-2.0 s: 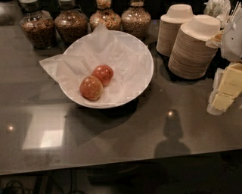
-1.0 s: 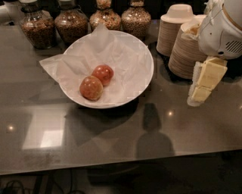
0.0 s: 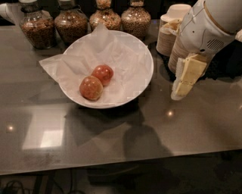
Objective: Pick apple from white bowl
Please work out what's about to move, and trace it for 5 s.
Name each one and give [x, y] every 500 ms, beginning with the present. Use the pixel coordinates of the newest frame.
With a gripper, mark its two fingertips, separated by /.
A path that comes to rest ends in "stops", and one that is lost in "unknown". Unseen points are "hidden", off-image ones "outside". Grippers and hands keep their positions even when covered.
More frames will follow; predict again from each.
robot gripper with yellow fingers: [160, 30]/[176, 98] [144, 23]/[164, 89] [130, 19]/[154, 83] [121, 23]/[148, 84] [115, 29]/[143, 86] [109, 34]/[138, 88] [102, 38]/[128, 92] [93, 45]/[118, 93] [88, 50]/[113, 94] [86, 55]/[111, 95] [87, 59]/[112, 96]

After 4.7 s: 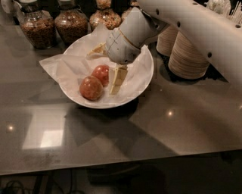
large red-yellow apple: [91, 88] [91, 88] [91, 88] [91, 88] [91, 88] [91, 88] [91, 87] [91, 87] [91, 87] [93, 85] [97, 79]
small red apple with sticker: [102, 75] [102, 75] [102, 75] [102, 75] [102, 75] [104, 77] [108, 80] [111, 81] stops
robot gripper with yellow fingers: [86, 57]/[112, 96] [88, 61]/[112, 96] [88, 63]/[109, 95] [84, 65]/[105, 95] [78, 70]/[100, 99] [76, 74]/[96, 100] [77, 76]/[95, 100] [78, 77]/[94, 99] [79, 77]/[94, 99] [81, 75]/[96, 98] [86, 69]/[101, 92]

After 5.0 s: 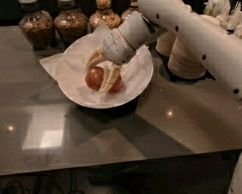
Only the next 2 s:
large red-yellow apple: [97, 79] [102, 69] [107, 58] [103, 58] [99, 57]
robot gripper with yellow fingers: [86, 69]/[101, 92] [91, 59]/[106, 83] [95, 48]/[110, 74] [92, 45]/[106, 75] [89, 42]/[101, 76]

